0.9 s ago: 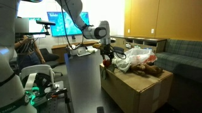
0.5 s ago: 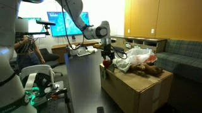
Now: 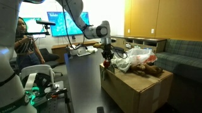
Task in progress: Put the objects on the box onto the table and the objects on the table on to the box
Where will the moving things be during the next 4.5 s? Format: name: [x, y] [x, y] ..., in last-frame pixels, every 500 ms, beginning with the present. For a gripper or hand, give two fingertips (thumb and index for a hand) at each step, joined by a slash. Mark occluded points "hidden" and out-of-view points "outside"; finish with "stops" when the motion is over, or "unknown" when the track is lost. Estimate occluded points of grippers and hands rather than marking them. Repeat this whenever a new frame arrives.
red plush radish with green leaves: [107, 67] [107, 67] [103, 68] [93, 74] [92, 78] [94, 91] [92, 93] [91, 93] stops
hand on the left: [30, 36]/[32, 38] [24, 31]/[26, 33] [18, 28]/[20, 30] [16, 31]/[19, 33] [20, 39]/[23, 40] [23, 36]/[25, 38] [21, 33]/[23, 35] outside outside outside
gripper: [110, 63]/[107, 63] [108, 63]/[107, 63] [104, 62]/[103, 62] [96, 66]/[95, 66] [94, 70]/[92, 70] [96, 74]/[91, 73] [100, 75]/[91, 72] [99, 74]/[89, 71] [88, 70]/[79, 66] [85, 64]/[77, 62]

